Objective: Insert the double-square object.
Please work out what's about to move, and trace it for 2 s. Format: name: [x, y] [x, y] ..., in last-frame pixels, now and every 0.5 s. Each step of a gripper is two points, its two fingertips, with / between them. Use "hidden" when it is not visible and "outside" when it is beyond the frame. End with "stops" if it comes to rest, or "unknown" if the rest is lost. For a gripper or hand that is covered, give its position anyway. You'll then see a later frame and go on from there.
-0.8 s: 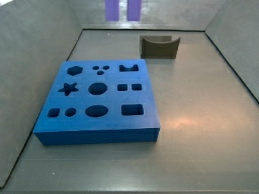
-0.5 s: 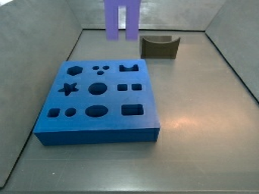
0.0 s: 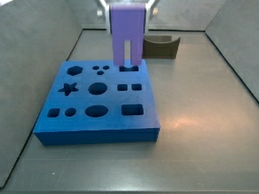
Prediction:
purple double-square peg: [128, 32] [127, 53] [126, 60] [125, 66] [124, 70]
robot gripper: [109, 33]/[146, 32] [110, 56]/[144, 55] [110, 62]/[142, 61] [110, 68]/[140, 67] [109, 73]/[139, 72]

